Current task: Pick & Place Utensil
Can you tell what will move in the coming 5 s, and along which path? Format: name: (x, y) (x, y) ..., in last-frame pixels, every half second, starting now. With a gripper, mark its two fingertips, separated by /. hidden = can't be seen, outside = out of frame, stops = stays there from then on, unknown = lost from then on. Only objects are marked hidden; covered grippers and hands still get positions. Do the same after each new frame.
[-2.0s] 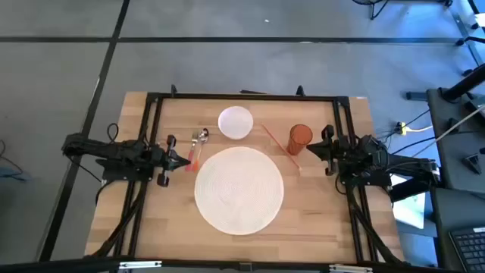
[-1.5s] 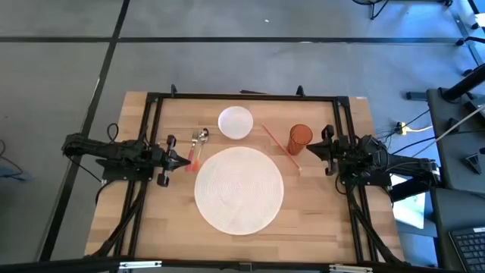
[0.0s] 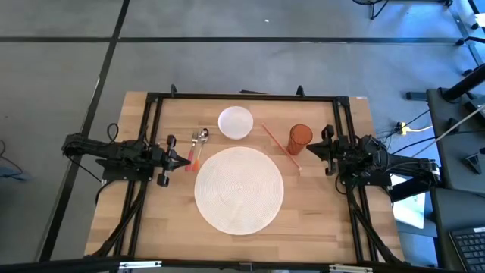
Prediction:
robot's left gripper: (191, 163)/(191, 163) (191, 163)/(191, 163) (191, 163)/(191, 163) (191, 163)/(191, 163) (191, 163)/(191, 163) (178, 155)/(177, 156) (184, 129)/(184, 129) (212, 121)/(212, 121) (234, 128)/(235, 129) (239, 134)/(239, 143) (233, 133)/(234, 142)

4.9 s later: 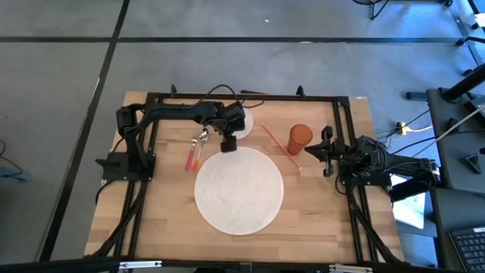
white bowl: (236, 122) (236, 122) (235, 121) (232, 123) (242, 151) (243, 177) (243, 184) (242, 186) stops
robot's left gripper: (234, 132)/(234, 141) (233, 134)/(233, 142) (232, 134)/(233, 140) (235, 138)/(235, 138) (238, 168)/(238, 169) (236, 200)/(236, 200) (232, 203)/(232, 203) (233, 205)/(233, 205) (234, 206)/(234, 206) (238, 203)/(235, 208) (235, 181)/(233, 185)

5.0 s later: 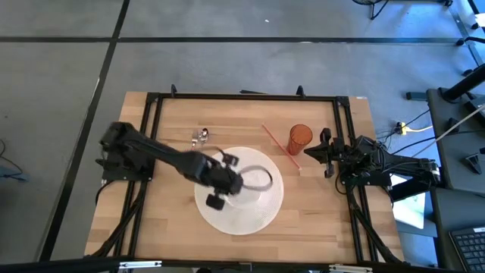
orange-handled spoon: (201, 149) (201, 149) (201, 149) (201, 149) (201, 149) (201, 149) (201, 149) (205, 149) (210, 149) (214, 149) hidden
pink-handled fork: (192, 152) (192, 152) (192, 152) (192, 152) (192, 152) (192, 152) (192, 152) (188, 148) (184, 144) (180, 140) (180, 140)
robot's left gripper: (235, 181)/(233, 185) (210, 150)/(210, 150) (199, 135)/(199, 135) (200, 144)/(201, 145) (202, 149)/(207, 153) (200, 146)/(206, 150) (198, 147)/(204, 151) (201, 148)/(201, 148) (211, 147)/(211, 147) (222, 149)/(222, 149) (236, 169)/(236, 169)

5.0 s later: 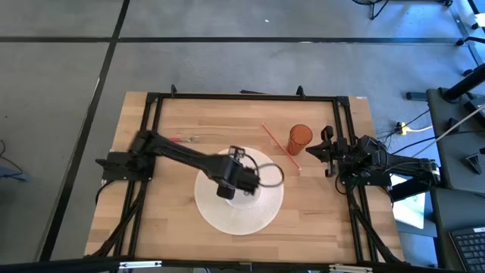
robot's left gripper: (236, 169)/(236, 169) (235, 182)/(235, 182) (234, 183)/(233, 184) (234, 179)/(232, 181) (232, 174)/(232, 174) (215, 147)/(215, 147) (213, 141)/(213, 141) stops
robot's right gripper: (307, 151)/(307, 150) (307, 151)/(307, 150) (306, 151)/(306, 150) (306, 151)/(306, 150) (306, 153)/(306, 152) (306, 153)/(306, 152) (306, 153)/(306, 152) (309, 145)/(309, 144) (307, 138)/(308, 133) (302, 148)/(301, 132) (298, 152)/(297, 139)

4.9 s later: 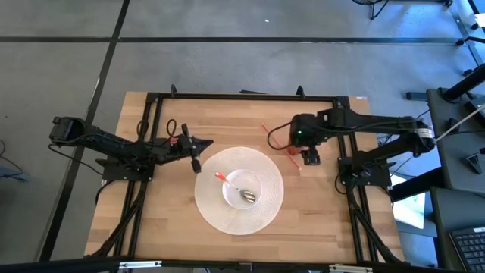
translucent red cup: (299, 140) (299, 140) (298, 140) hidden (274, 152) hidden hidden (270, 162) stops
robot's right gripper: (299, 152)/(298, 138) (297, 149)/(297, 138) (295, 148)/(296, 141) (296, 140)/(296, 139) (282, 148)/(282, 148) (275, 169)/(275, 168) (274, 172)/(272, 167) (277, 148)/(276, 140) (301, 137)/(302, 132) (293, 156)/(296, 151) (291, 163)/(296, 157)

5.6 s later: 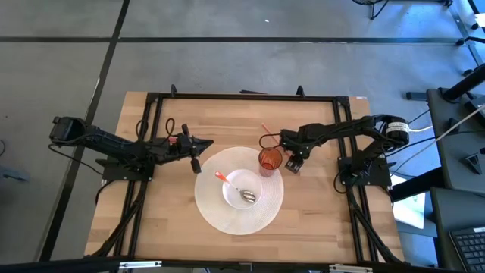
pink straw: (282, 147) (279, 149) (280, 147) (286, 127) (288, 110) (285, 95) (284, 102) (288, 130) (288, 137) (286, 138) (285, 140)
robot's right gripper: (295, 164)/(298, 160) (297, 162)/(297, 161) (295, 154)/(295, 154) (300, 138)/(300, 138) (305, 120)/(305, 120) (321, 91)/(321, 91) (319, 85)/(319, 85) (312, 107)/(312, 107) (310, 112)/(310, 112) (309, 114)/(309, 114) (302, 117)/(301, 117)

